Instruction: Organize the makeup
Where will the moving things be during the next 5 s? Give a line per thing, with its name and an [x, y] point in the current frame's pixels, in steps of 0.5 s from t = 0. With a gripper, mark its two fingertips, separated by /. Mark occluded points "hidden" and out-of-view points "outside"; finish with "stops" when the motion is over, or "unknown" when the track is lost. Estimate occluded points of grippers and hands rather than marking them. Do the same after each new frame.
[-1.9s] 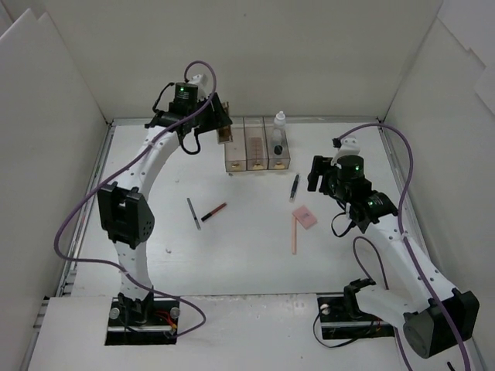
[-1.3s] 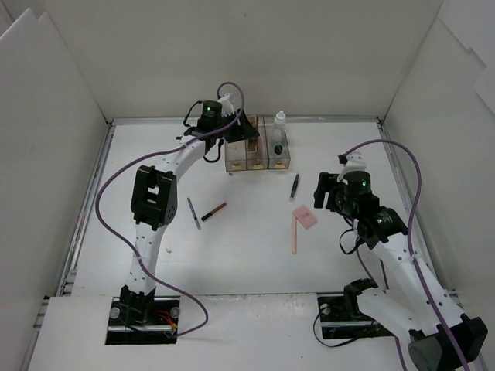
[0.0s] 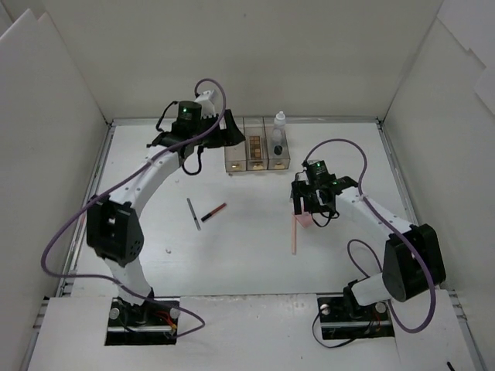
pink rectangular compact: [305, 217] [305, 217] [305, 216] [307, 203] [276, 143] [259, 143] [256, 152] stops
peach makeup stick: [294, 235] [294, 235] [293, 235] [288, 235] [283, 234] [278, 234] [273, 233] [269, 233] [265, 233] [261, 232] [261, 231]
robot's left gripper: [226, 140]/[244, 138] [180, 178]/[203, 176] [177, 177]/[201, 175] [177, 181]/[201, 179] [166, 195]/[191, 192] [159, 203]/[184, 201] [161, 205]/[186, 203] [173, 205]/[195, 205] [230, 215]/[248, 218] [256, 234]/[267, 237] [263, 234]/[265, 235]
robot's right gripper: [298, 212]/[317, 210] [299, 222]/[317, 219] [298, 220]/[314, 217] [301, 208]/[313, 205] [265, 130]/[277, 128] [251, 140]/[262, 139] [249, 142]/[264, 141] [280, 173]/[289, 173] [308, 191]/[317, 193] [323, 195]/[332, 197] [328, 194]/[337, 197]

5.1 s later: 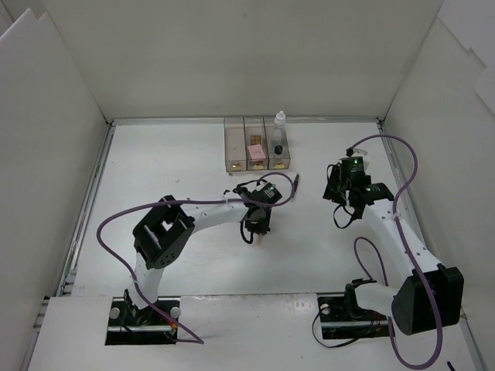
peach makeup stick: [261, 230] [243, 182] [233, 133] [246, 148] [257, 144] [258, 141] [258, 139] [256, 136] stops
robot's left gripper: [263, 234]/[264, 234] [244, 179]/[245, 179] [239, 139]/[240, 139] [231, 142]/[240, 141] [230, 145]/[242, 144] [248, 135]/[259, 135] [252, 134]/[262, 133] [244, 125]/[254, 127] [248, 124]/[254, 128] [242, 133]/[248, 135] [241, 138]/[248, 140]
robot's right gripper: [328, 194]/[337, 197] [327, 193]/[336, 196] [323, 191]/[331, 194] [321, 192]/[330, 195] [315, 187]/[323, 190] [310, 181]/[315, 182] [310, 175]/[315, 176] [310, 181]/[316, 182] [311, 192]/[317, 192] stops

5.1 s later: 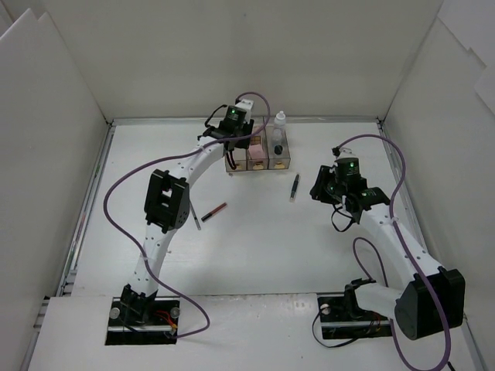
brown eyeshadow palette: [256, 148] [257, 148] [258, 148] [258, 148] [258, 148] [257, 148] [250, 159] [244, 169] stops
pink rectangular compact: [256, 152] [257, 152] [258, 152] [258, 152] [258, 152] [258, 152] [251, 164] [244, 176] stops
peach makeup stick: [254, 134] [254, 135] [254, 135] [255, 135] [255, 135] hidden hidden [244, 155] stops
clear three-compartment organizer: [257, 144] [257, 144] [258, 144] [258, 144] [258, 144] [258, 144] [251, 155] [244, 166] stops
clear bottle with white cap: [279, 127] [280, 126] [280, 126] [280, 126] [280, 126] [279, 127] [274, 138] [269, 148] stops
robot's left gripper: [241, 140]/[248, 141] [242, 149]/[247, 150] [242, 152]/[247, 153] [238, 153]/[244, 154] [246, 144]/[252, 144] [245, 155]/[251, 154] [243, 164]/[243, 164] [233, 181]/[239, 181] [234, 143]/[243, 147] [237, 146]/[242, 150] [240, 151]/[245, 155]

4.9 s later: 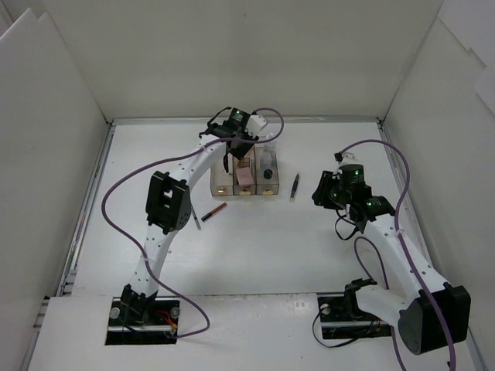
peach makeup stick: [244, 155] hidden hidden hidden hidden hidden [214, 171] stops
short black makeup pencil: [295, 187] [295, 187] [295, 187] [295, 187] [295, 187] [295, 187] [295, 187] [295, 187] [296, 188] [278, 139] [247, 151]
robot's left gripper: [238, 150]/[243, 154] [240, 157]/[245, 162] [239, 160]/[241, 162] [240, 157]/[240, 158] [221, 144]/[223, 144] [218, 163]/[222, 164] [206, 168]/[226, 169] [172, 168]/[201, 165] [161, 186]/[190, 182] [160, 196]/[188, 190] [154, 209]/[182, 203]
robot's right gripper: [313, 197]/[319, 197] [313, 198]/[319, 199] [313, 198]/[319, 199] [313, 199]/[319, 200] [314, 197]/[320, 197] [315, 185]/[321, 186] [306, 184]/[311, 185] [293, 188]/[298, 190] [294, 190]/[296, 191] [281, 146]/[283, 147] [230, 146]/[232, 146]

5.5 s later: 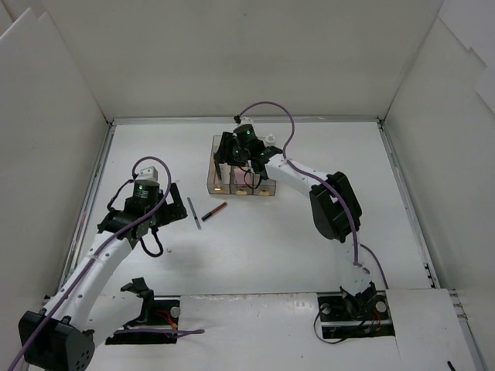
thin gray eyeliner pen: [193, 213] [193, 213] [194, 213] [194, 213] [205, 183] [221, 150] [227, 163] stops
red lip gloss with black cap: [213, 212] [213, 212] [213, 212] [213, 212] [213, 212] [213, 212] [213, 212] [213, 212] [216, 210] [221, 204] [220, 190]
robot's left gripper: [158, 219]/[184, 211] [173, 219]/[191, 211] [188, 207]/[198, 202] [194, 207]/[194, 207] [201, 151]/[201, 151] [222, 143]/[224, 143] [210, 157]/[223, 160] [214, 203]/[225, 208] [216, 213]/[223, 216] [223, 204]/[224, 205] [225, 149]/[227, 149]
robot's right gripper: [215, 157]/[223, 159] [226, 160]/[239, 160] [273, 168]/[287, 167] [287, 173]/[301, 174] [295, 174]/[309, 175] [310, 180]/[326, 182] [313, 184]/[329, 186] [312, 185]/[327, 188] [314, 184]/[329, 186] stops

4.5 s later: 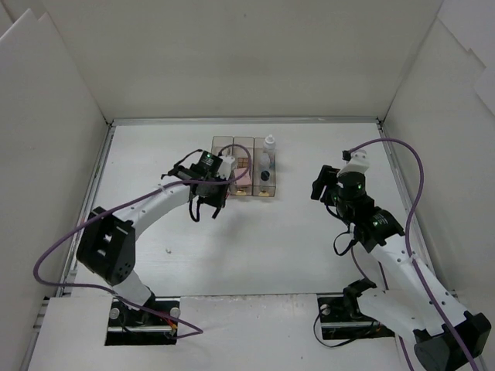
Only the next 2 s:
red lip gloss with black cap: [221, 205] [220, 191] [220, 176] [217, 173] [217, 173]
robot's left gripper: [223, 204]/[224, 205] [225, 149]/[227, 149] [207, 152]/[225, 152] [121, 179]/[154, 172] [105, 217]/[139, 208]
robot's right gripper: [315, 183]/[331, 186] [315, 184]/[331, 186] [316, 183]/[336, 185] [325, 188]/[355, 191] [356, 205]/[387, 214]

